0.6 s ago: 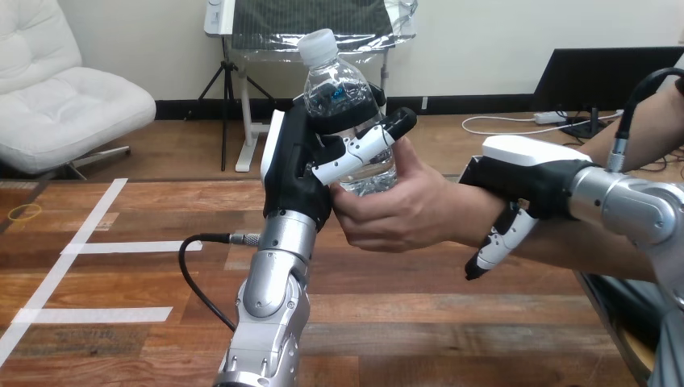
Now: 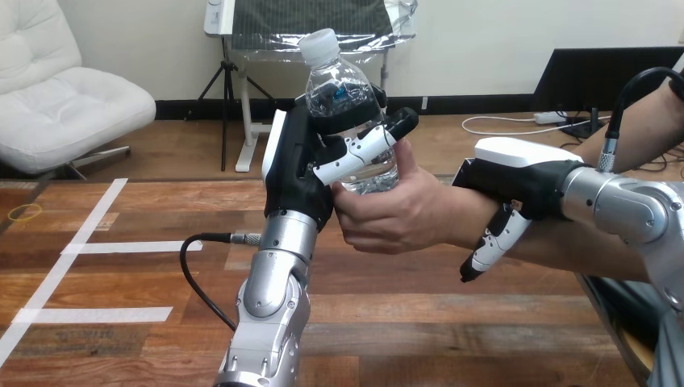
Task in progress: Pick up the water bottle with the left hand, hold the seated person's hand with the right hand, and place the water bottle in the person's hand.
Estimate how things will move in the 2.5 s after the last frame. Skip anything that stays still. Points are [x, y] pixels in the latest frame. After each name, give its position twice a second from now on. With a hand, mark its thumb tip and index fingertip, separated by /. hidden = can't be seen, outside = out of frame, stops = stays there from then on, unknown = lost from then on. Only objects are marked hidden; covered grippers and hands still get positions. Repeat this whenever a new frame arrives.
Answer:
clear plastic water bottle: [346, 119] [348, 119] [356, 121] [351, 129] [351, 149] [360, 164]
left robot hand: [410, 115]/[382, 94] [413, 117]/[384, 95] [420, 126]/[393, 96] [405, 125]/[385, 82] [371, 125]/[374, 95] [332, 125]/[335, 109]
right robot hand: [465, 277]/[455, 192] [464, 278]/[453, 193] [462, 284]/[451, 197] [448, 276]/[452, 195] [449, 261]/[448, 201] [464, 262]/[451, 195]
person's hand: [402, 140]/[337, 188] [404, 141]/[338, 187] [407, 149]/[341, 190] [401, 149]/[339, 199] [399, 159]/[341, 215] [405, 174]/[348, 228]

